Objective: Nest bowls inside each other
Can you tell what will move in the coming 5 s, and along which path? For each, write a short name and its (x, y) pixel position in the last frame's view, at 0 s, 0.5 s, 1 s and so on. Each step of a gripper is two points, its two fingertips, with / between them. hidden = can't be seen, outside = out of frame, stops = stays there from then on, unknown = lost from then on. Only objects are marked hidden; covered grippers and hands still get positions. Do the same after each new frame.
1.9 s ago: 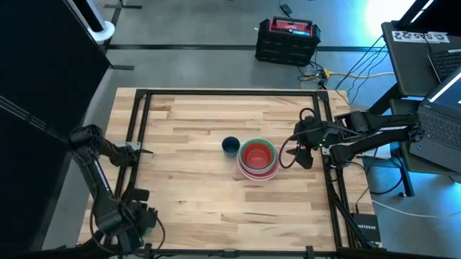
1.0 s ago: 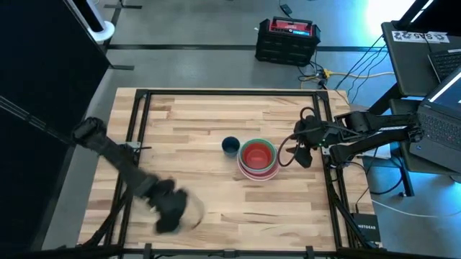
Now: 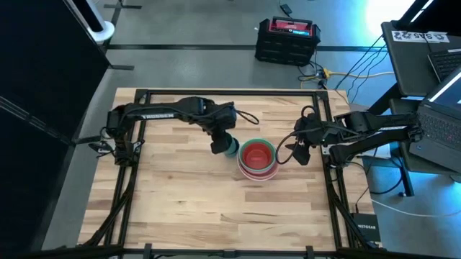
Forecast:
green cup: (230, 145) (221, 150) (219, 160) stops
dark blue cup: (230, 147) (221, 152) (220, 162) stops
robot's left gripper: (224, 134)/(224, 134) (220, 141)/(220, 141) (219, 149)/(219, 149) (219, 148)/(219, 150) (217, 146)/(218, 148) (211, 133)/(211, 133) (194, 124)/(194, 124) (190, 141)/(190, 141) (194, 138)/(194, 138) stops
robot's right gripper: (286, 146)/(290, 136) (287, 146)/(292, 136) (288, 146)/(292, 136) (288, 147)/(293, 136) (289, 147)/(293, 136) (304, 131)/(304, 131) (324, 122)/(324, 121) (318, 125)/(318, 125) (302, 130)/(302, 130) (294, 145)/(294, 145) (286, 150)/(286, 150)

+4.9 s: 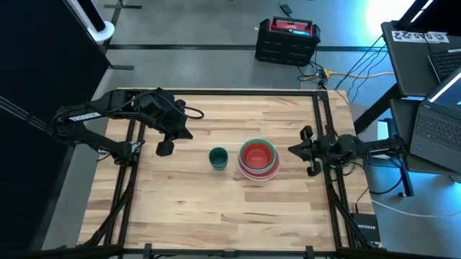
robot's left gripper: (192, 137)/(192, 137) (193, 136)/(193, 136) (197, 137)/(197, 137) (197, 133)/(197, 133) (181, 125)/(181, 125) (174, 133)/(174, 133) (176, 142)/(176, 142) (178, 147)/(178, 147) stops
robot's right gripper: (288, 149)/(288, 149) (285, 142)/(285, 142) stops

